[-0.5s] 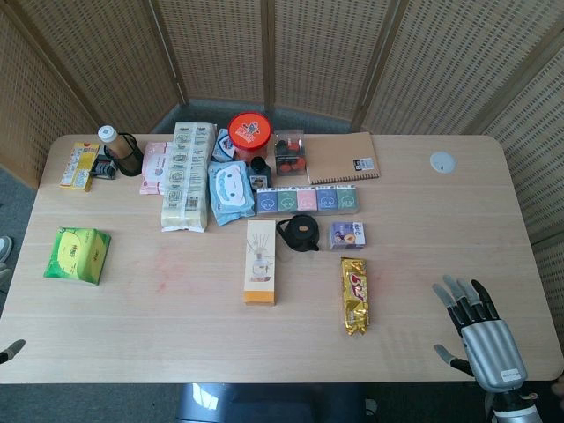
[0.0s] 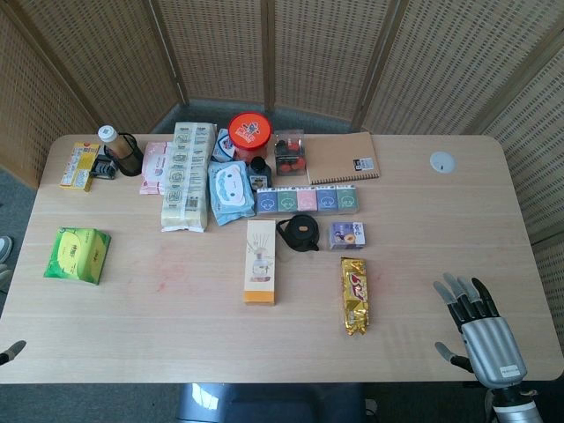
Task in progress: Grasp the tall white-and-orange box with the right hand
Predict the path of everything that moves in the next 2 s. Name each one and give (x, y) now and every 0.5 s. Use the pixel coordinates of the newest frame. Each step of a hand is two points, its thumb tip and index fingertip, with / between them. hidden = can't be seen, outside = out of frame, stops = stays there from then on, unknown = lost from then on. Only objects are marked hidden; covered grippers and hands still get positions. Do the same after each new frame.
left robot hand: (25, 343)/(0, 287) (20, 339)/(0, 284) (18, 334)/(0, 280) (16, 329)/(0, 275) (15, 327)/(0, 273)
right robot hand: (436, 344)/(434, 283) (418, 297)/(407, 253) (362, 289)/(338, 258) (305, 291)/(275, 271) (282, 291)/(254, 274)

